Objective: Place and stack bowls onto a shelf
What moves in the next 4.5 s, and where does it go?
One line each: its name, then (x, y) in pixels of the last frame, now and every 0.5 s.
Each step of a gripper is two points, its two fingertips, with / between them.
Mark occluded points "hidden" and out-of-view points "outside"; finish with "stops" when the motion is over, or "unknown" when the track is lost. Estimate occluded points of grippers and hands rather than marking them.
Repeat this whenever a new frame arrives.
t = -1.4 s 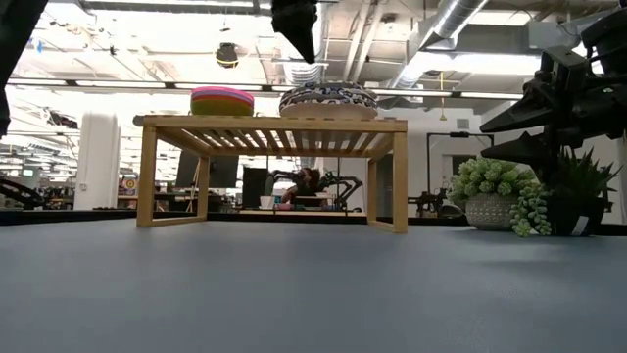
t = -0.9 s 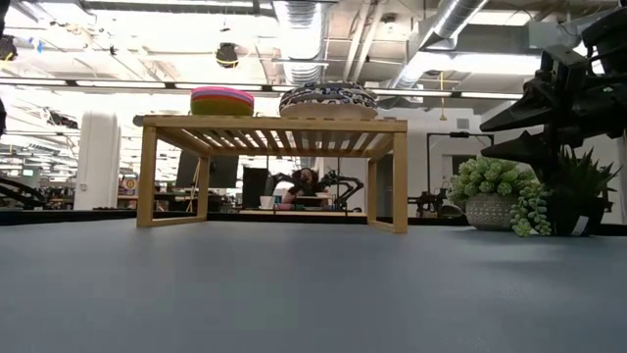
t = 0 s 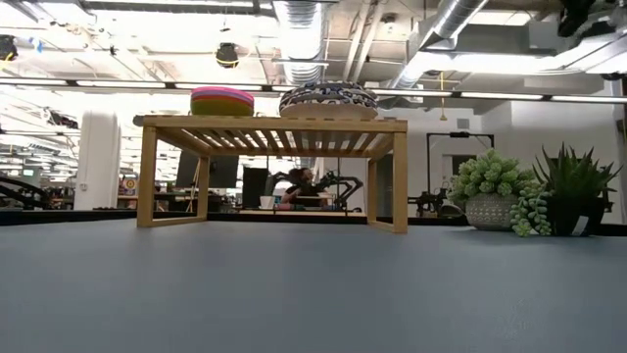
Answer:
robot's left gripper: outside outside (157, 18)/(149, 0) (136, 57)/(126, 42) (139, 92)/(130, 80) stops
robot's right gripper: outside outside/(519, 4) (516, 17)/(497, 45) (505, 46)/(490, 70) (485, 87)/(483, 102) (483, 95)/(482, 109) stops

